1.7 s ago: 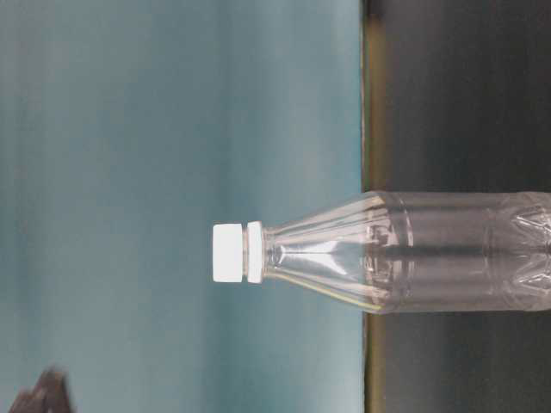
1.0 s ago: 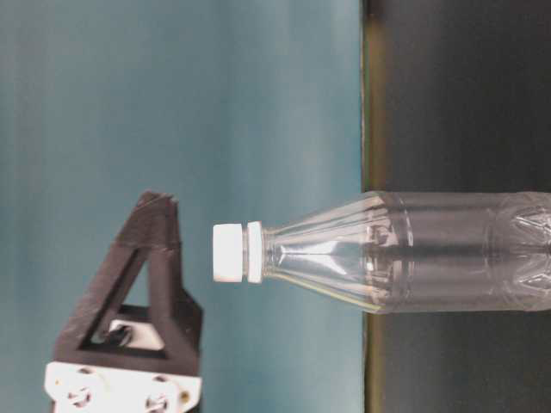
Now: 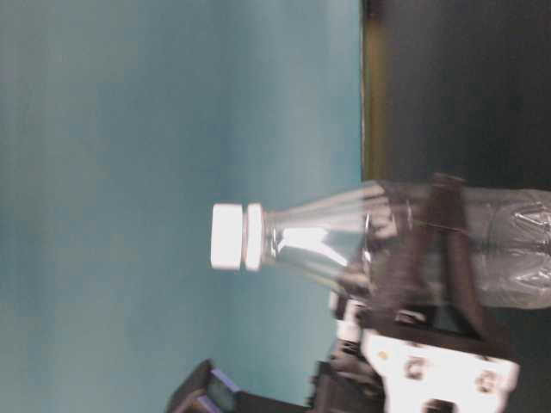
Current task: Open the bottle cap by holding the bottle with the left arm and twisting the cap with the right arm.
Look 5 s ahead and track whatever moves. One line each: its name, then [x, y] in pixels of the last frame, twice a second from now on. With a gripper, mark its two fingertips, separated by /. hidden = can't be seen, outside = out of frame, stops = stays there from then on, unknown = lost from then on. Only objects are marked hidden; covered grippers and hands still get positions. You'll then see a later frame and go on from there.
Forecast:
clear plastic bottle: [418, 244] [418, 258] stops
white bottle cap: [226, 237] [226, 258] [226, 257] [226, 257] [226, 258] [226, 259] [226, 261] [227, 262] [227, 261] [226, 257] [227, 262]
left gripper: outside outside outside [95, 34]/[146, 20] [119, 98]/[165, 68] [158, 203]/[194, 146] [198, 306]/[225, 223] [230, 288]/[245, 231] [235, 267]/[245, 244] [236, 243]/[242, 262] [238, 240]/[242, 274]
right gripper: [449, 176]/[424, 205] [542, 209]/[486, 220] stops

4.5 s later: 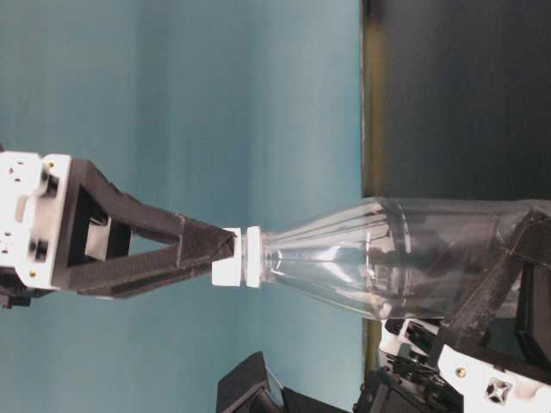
left gripper: [236, 244]/[242, 262] [238, 240]/[242, 273] [238, 243]/[242, 275] [247, 227]/[246, 279] [141, 264]/[134, 250] [134, 285]/[147, 229] [170, 297]/[189, 216] [238, 285]/[244, 221] [244, 269]/[246, 231] [244, 257]/[243, 249] [245, 243]/[242, 267]

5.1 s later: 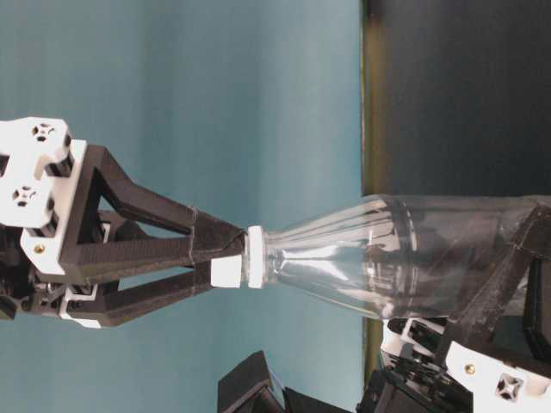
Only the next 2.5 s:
left gripper: [245, 240]/[242, 270] [245, 237]/[242, 272] [239, 235]/[236, 272] [205, 221]/[205, 267] [61, 158]/[87, 191] [75, 81]/[110, 107]

